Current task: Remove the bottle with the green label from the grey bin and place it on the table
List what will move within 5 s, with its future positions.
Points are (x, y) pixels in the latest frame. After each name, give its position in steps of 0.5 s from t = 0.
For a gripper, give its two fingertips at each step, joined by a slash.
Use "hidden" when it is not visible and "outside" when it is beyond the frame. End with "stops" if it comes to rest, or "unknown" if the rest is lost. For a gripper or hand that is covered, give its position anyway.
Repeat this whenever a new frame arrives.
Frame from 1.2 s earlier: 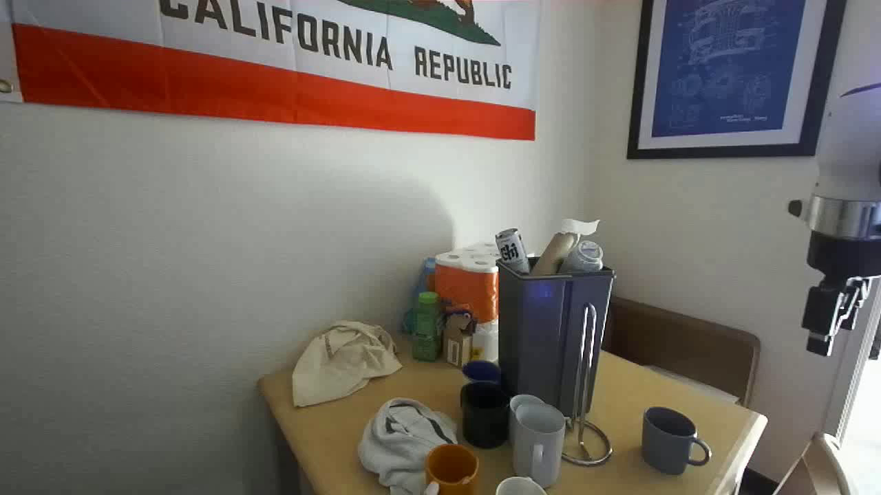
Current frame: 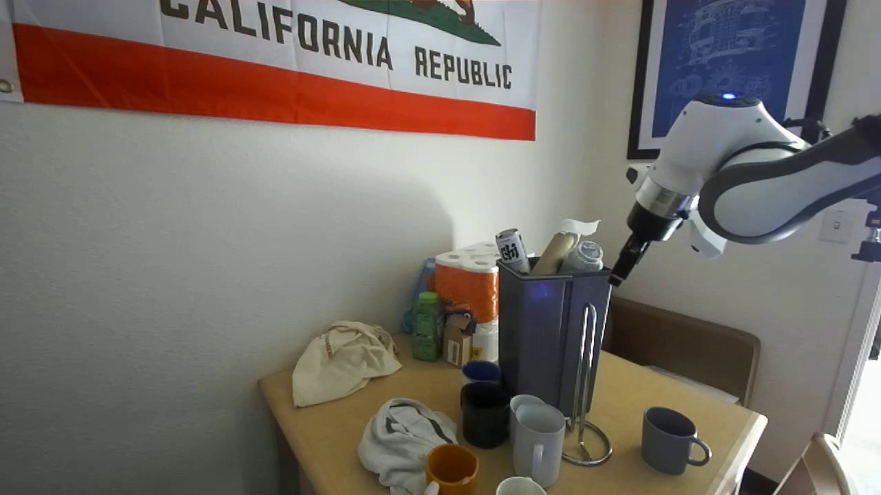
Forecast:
clear bottle with green label: (574, 278) (572, 277) (573, 277) (577, 278) (578, 278) (577, 278) (577, 280) (576, 276) (576, 254) (584, 228) (604, 215)
gripper: (628, 258)/(614, 283) (584, 235)/(571, 255) (577, 241)/(572, 248) (571, 244)/(570, 245) (580, 232)/(570, 246) (599, 234)/(583, 256) (600, 250)/(590, 265) (598, 249)/(588, 263) (592, 223)/(583, 238) (602, 197)/(596, 212) (620, 177)/(620, 187)

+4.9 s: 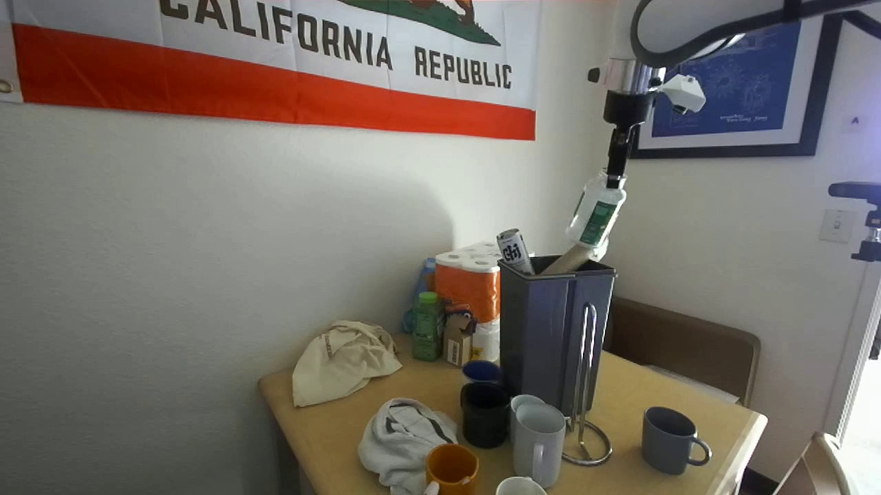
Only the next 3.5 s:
clear bottle with green label: (596, 212) (622, 228) (614, 287) (612, 356) (610, 424) (608, 488) (604, 479) (597, 470)
gripper: (613, 178)/(611, 189) (630, 190)/(637, 196) (610, 247)/(624, 250) (602, 343)/(621, 352) (608, 427)/(625, 450) (611, 449)/(628, 480) (608, 430)/(625, 463) (612, 422)/(641, 473)

